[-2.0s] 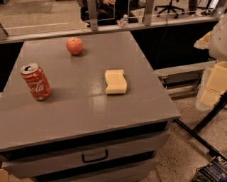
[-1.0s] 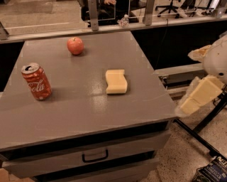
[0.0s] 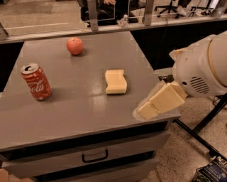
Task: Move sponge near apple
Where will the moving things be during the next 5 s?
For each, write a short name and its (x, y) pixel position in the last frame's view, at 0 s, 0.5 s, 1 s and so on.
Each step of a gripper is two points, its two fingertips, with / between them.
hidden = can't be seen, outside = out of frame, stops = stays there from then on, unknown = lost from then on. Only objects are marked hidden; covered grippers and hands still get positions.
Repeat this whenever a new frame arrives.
robot gripper with yellow fingers: (135, 114)/(170, 54) (125, 114)/(169, 61) (119, 113)/(164, 65) (115, 114)/(159, 70) (112, 114)/(157, 73) (109, 115)/(156, 77) (104, 111)/(150, 79) (99, 104)/(144, 76) (94, 98)/(138, 72) (95, 97)/(133, 76) (96, 95)/(129, 80)

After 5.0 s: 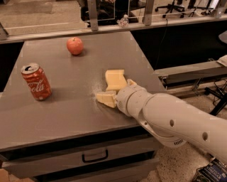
yellow sponge: (116, 82) (110, 78) (105, 67) (96, 67) (93, 64) (91, 60) (89, 57) (88, 56) (89, 56) stops
robot gripper with yellow fingers: (96, 95)/(129, 80) (100, 87)/(120, 77) (96, 75)/(114, 67) (88, 75)/(105, 66) (86, 71)/(101, 63) (85, 66)/(99, 59) (83, 63)/(96, 56) (82, 61)/(96, 55) (78, 65)/(103, 51) (78, 69)/(115, 49) (89, 70)/(130, 49)

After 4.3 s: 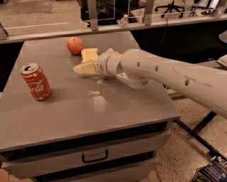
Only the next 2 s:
robot gripper with yellow fingers: (74, 69)/(110, 49) (86, 70)/(125, 49) (97, 70)/(140, 49) (109, 74)/(155, 53) (121, 85)/(167, 66)

